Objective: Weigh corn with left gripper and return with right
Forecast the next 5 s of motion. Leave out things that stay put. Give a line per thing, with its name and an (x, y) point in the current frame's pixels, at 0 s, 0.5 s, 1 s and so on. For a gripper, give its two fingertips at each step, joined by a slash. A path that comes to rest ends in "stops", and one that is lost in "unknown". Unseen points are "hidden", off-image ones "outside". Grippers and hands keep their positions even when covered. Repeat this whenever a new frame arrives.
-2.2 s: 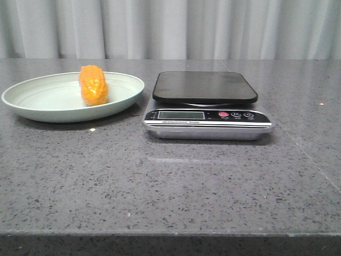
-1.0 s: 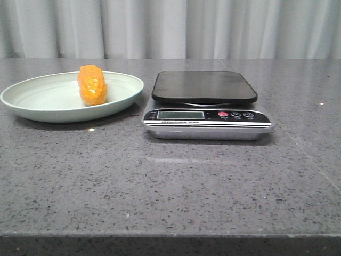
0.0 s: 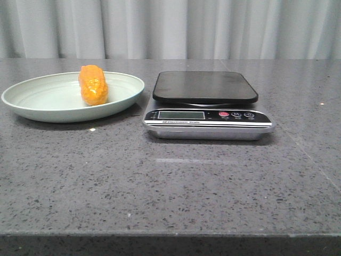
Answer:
orange corn cob: (93, 85) (93, 85) (93, 82) (92, 79) (91, 75) (144, 72) (198, 69) (204, 69) (207, 70) stops
left gripper: outside outside outside outside (76, 85)/(111, 85) (128, 84)/(164, 82) (182, 82)/(219, 80) (175, 58)/(220, 56) (158, 14)/(210, 14) outside outside

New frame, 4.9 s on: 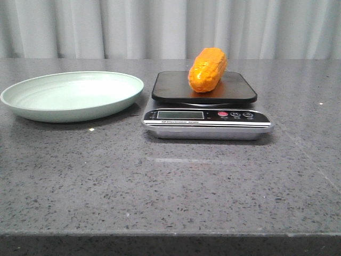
orange corn cob: (207, 70) (207, 70) (207, 70) (207, 70) (207, 70) (207, 70) (207, 70) (207, 70) (206, 70) (192, 63) (153, 57)
right gripper: outside outside outside outside outside outside outside (185, 12)/(244, 18) (178, 50)/(233, 54) (166, 69)/(212, 72) (132, 68)/(170, 72)

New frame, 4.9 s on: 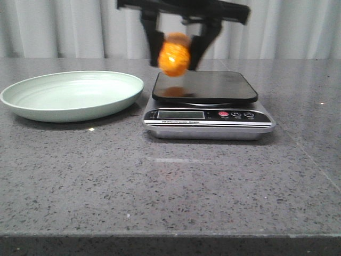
orange corn cob: (175, 54) (103, 62) (95, 87) stops
right gripper: (155, 66)/(192, 70) (82, 72)/(121, 78) (66, 84)/(120, 91) (154, 49)/(194, 54) (223, 21)/(253, 26) outside outside outside outside outside outside

